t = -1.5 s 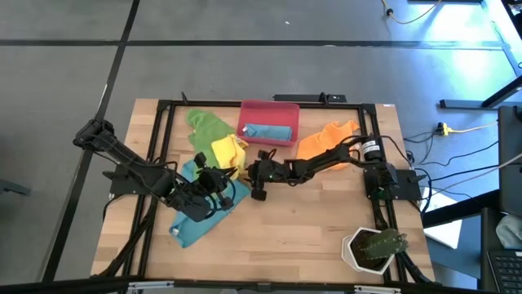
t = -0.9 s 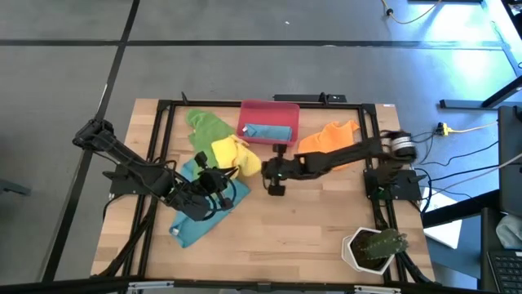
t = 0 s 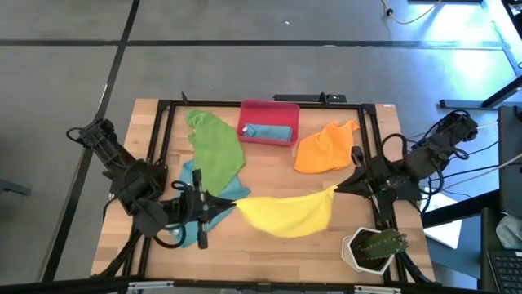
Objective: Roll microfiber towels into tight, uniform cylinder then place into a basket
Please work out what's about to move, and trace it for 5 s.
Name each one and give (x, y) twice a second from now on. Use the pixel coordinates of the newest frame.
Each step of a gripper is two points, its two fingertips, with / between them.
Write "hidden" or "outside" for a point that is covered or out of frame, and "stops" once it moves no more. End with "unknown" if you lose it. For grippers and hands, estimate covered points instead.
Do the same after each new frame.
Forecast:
yellow microfiber towel: (288, 214) (285, 204) (281, 194) (278, 176) (272, 192) (275, 223) (273, 208) (273, 204) (273, 208) (273, 212) (273, 216)
robot's left gripper: (235, 201)/(235, 201) (240, 185)/(240, 185) (242, 158)/(242, 158) (240, 142)/(240, 142) (243, 184)/(243, 184) (233, 190)/(233, 190) (238, 167)/(238, 167) (238, 154)/(238, 154) (240, 184)/(240, 184) (238, 213)/(238, 213) (235, 222)/(235, 222)
robot's right gripper: (335, 190)/(335, 190) (328, 188)/(328, 188) (326, 160)/(326, 160) (325, 142)/(325, 142) (317, 189)/(317, 189) (328, 197)/(328, 197) (318, 179)/(318, 179) (314, 160)/(314, 160) (313, 186)/(313, 186) (316, 215)/(316, 215) (316, 231)/(316, 231)

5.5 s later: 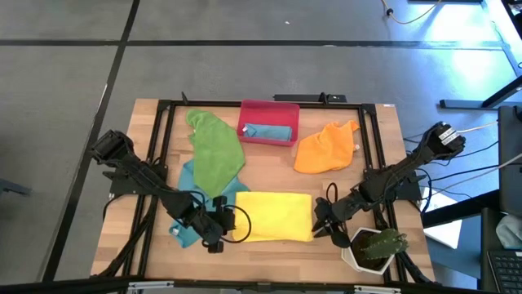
yellow microfiber towel: (272, 216) (274, 216) (275, 214) (278, 207) (281, 201) (281, 201) (280, 202) (277, 206) (277, 206) (278, 202) (278, 196)
robot's left gripper: (235, 228)/(235, 229) (236, 226)/(236, 234) (252, 205)/(253, 213) (258, 197)/(260, 204) (264, 197)/(265, 204) (281, 196)/(282, 204) (293, 196)/(294, 204) (291, 184)/(293, 190) (293, 192)/(294, 199) (289, 175)/(291, 181) (288, 174)/(290, 180)
robot's right gripper: (315, 238)/(313, 232) (309, 229)/(307, 222) (302, 211)/(302, 205) (300, 185)/(302, 179) (303, 188)/(304, 181) (323, 196)/(324, 191) (317, 200)/(317, 198) (314, 215)/(314, 213) (312, 213)/(312, 211) (311, 211)/(311, 209) (314, 220)/(314, 218)

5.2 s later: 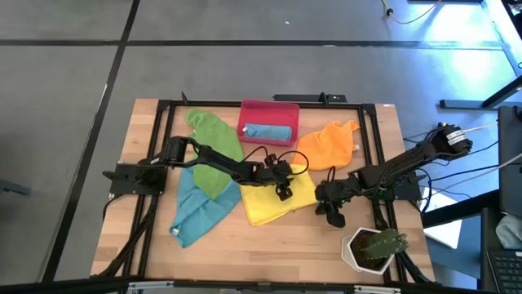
robot's right gripper: (316, 214)/(316, 212) (325, 188)/(326, 185) (317, 197)/(317, 192) (311, 211)/(310, 206) (313, 205)/(312, 201) (313, 204)/(313, 200) (309, 215)/(309, 215) (313, 204)/(313, 204) (320, 188)/(321, 188) (324, 198)/(325, 196) (326, 198)/(327, 195)

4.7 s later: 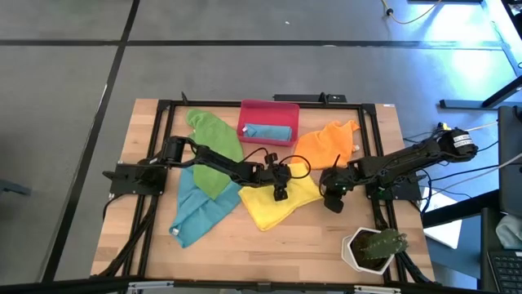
robot's left gripper: (284, 173)/(285, 180) (283, 171)/(284, 177) (283, 172)/(284, 178) (283, 172)/(284, 178) (283, 173)/(285, 179) (284, 176)/(286, 184) (264, 181)/(266, 191) (259, 212)/(260, 223) (276, 226)/(276, 237) (283, 224)/(283, 235) (255, 210)/(256, 221)
robot's right gripper: (325, 198)/(326, 195) (321, 202)/(321, 200) (309, 200)/(309, 200) (308, 196)/(308, 195) (313, 213)/(313, 212) (306, 199)/(306, 199) (310, 203)/(310, 203) (309, 197)/(309, 196) (303, 179)/(304, 179) (307, 181)/(307, 181) (301, 214)/(301, 213)

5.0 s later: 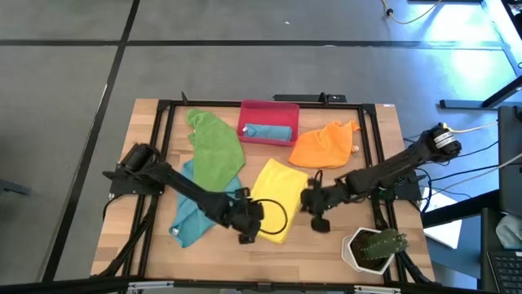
yellow microfiber towel: (275, 201) (275, 201) (275, 201) (275, 200) (275, 199) (275, 198) (277, 196) (279, 194) (279, 193) (280, 191) (281, 189)
robot's left gripper: (255, 210)/(256, 221) (237, 218)/(238, 229) (226, 217)/(226, 228) (231, 219)/(231, 230) (236, 220)/(236, 230) (243, 222)/(242, 233) (242, 220)/(240, 231) (250, 222)/(248, 233) (253, 224)/(252, 235) (254, 219)/(253, 228) (254, 209)/(256, 218)
robot's right gripper: (301, 214)/(301, 213) (294, 226)/(294, 224) (290, 238)/(286, 228) (287, 248)/(281, 238) (282, 247)/(277, 238) (280, 239)/(279, 238) (282, 232)/(282, 232) (285, 217)/(285, 217) (286, 212)/(286, 212) (286, 202)/(287, 201) (288, 196)/(288, 196)

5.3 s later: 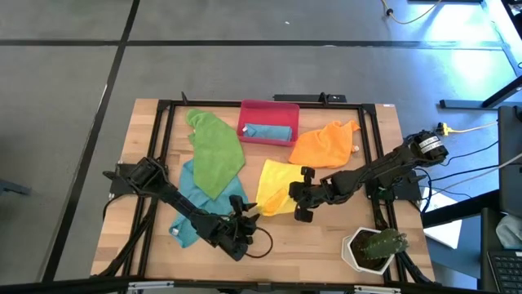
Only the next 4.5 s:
yellow microfiber towel: (281, 188) (282, 188) (282, 188) (281, 192) (279, 197) (277, 201) (279, 209) (282, 198) (280, 199) (276, 208)
robot's left gripper: (257, 204)/(259, 214) (262, 200)/(265, 209) (265, 200)/(267, 210) (265, 200)/(267, 208) (272, 213)/(272, 213) (263, 237)/(263, 237) (261, 237)/(261, 237) (260, 199)/(260, 199) (262, 215)/(262, 215) (267, 225)/(267, 225)
robot's right gripper: (290, 194)/(290, 193) (290, 193)/(290, 193) (291, 193)/(291, 193) (291, 193)/(291, 193) (292, 194)/(292, 193) (300, 219)/(300, 218) (303, 226)/(303, 225) (300, 193)/(300, 193) (299, 207)/(299, 206) (299, 219)/(299, 219)

